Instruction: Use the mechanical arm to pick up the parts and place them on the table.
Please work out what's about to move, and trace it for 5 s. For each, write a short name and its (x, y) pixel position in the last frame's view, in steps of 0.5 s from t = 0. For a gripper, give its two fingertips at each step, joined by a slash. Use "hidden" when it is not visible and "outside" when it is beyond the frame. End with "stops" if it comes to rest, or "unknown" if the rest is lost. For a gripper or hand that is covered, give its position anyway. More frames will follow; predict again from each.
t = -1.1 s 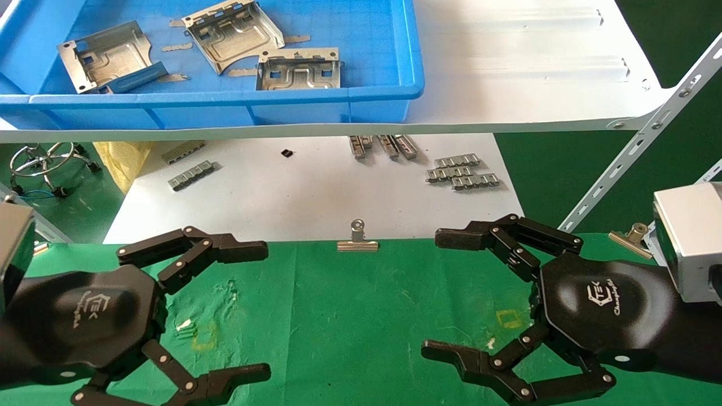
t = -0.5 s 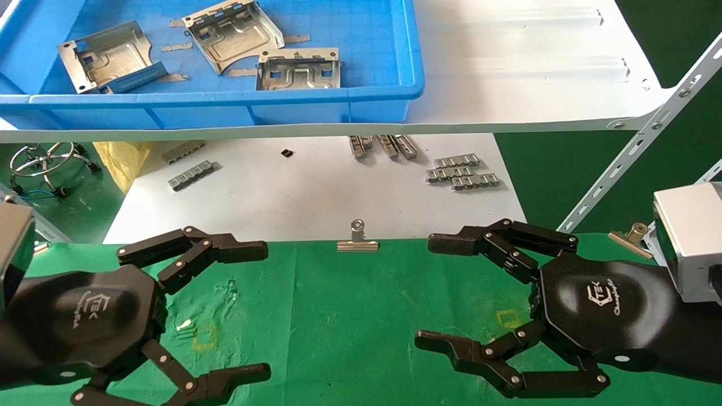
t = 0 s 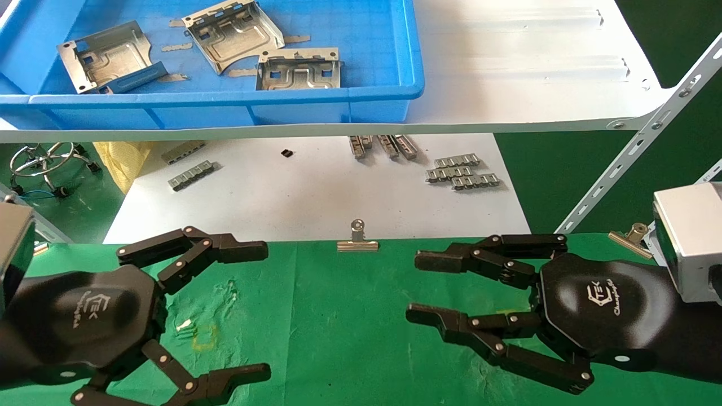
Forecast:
stamped metal bracket: (233, 35) (233, 35) (233, 35) (233, 35) (236, 34) (245, 23) (258, 6) (283, 67) (291, 155) (232, 265) (220, 317)
robot's left gripper: (267, 356)/(264, 256) (290, 251)/(277, 169) (297, 1)/outside (271, 2)/outside (248, 19)/outside (230, 22)/(208, 6) outside (297, 8)/(294, 0) (273, 113)/(271, 102) (234, 233)/(234, 224) (216, 288)/(216, 280)
robot's right gripper: (414, 319)/(419, 258) (410, 296)/(412, 277) (410, 289)/(410, 283) (410, 289)/(410, 283) (410, 289)/(410, 283) (410, 289)/(410, 283) (410, 295)/(412, 277) (414, 320)/(419, 258) (425, 342)/(430, 243) (430, 350)/(435, 238) (430, 350)/(435, 238)

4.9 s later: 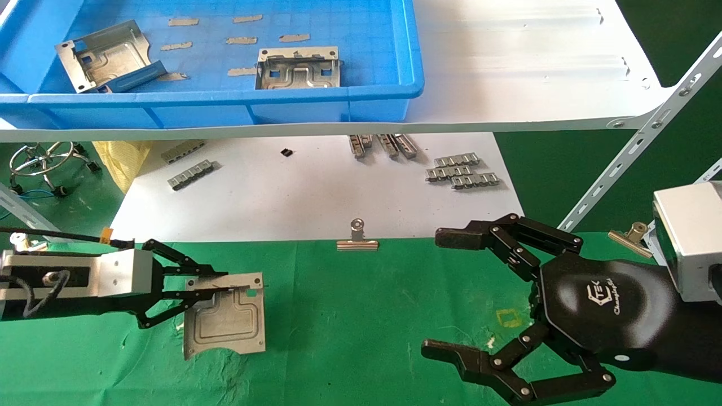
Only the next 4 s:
stamped metal bracket: (223, 315) (209, 328) (202, 328) stops
robot's left gripper: (219, 282)/(219, 274) (206, 301)/(206, 293) (213, 302)/(213, 287) (226, 306)/(222, 270) (231, 312)/(225, 259) (247, 313)/(240, 250) (258, 317)/(252, 246) (265, 336)/(260, 249) (266, 363)/(265, 260)

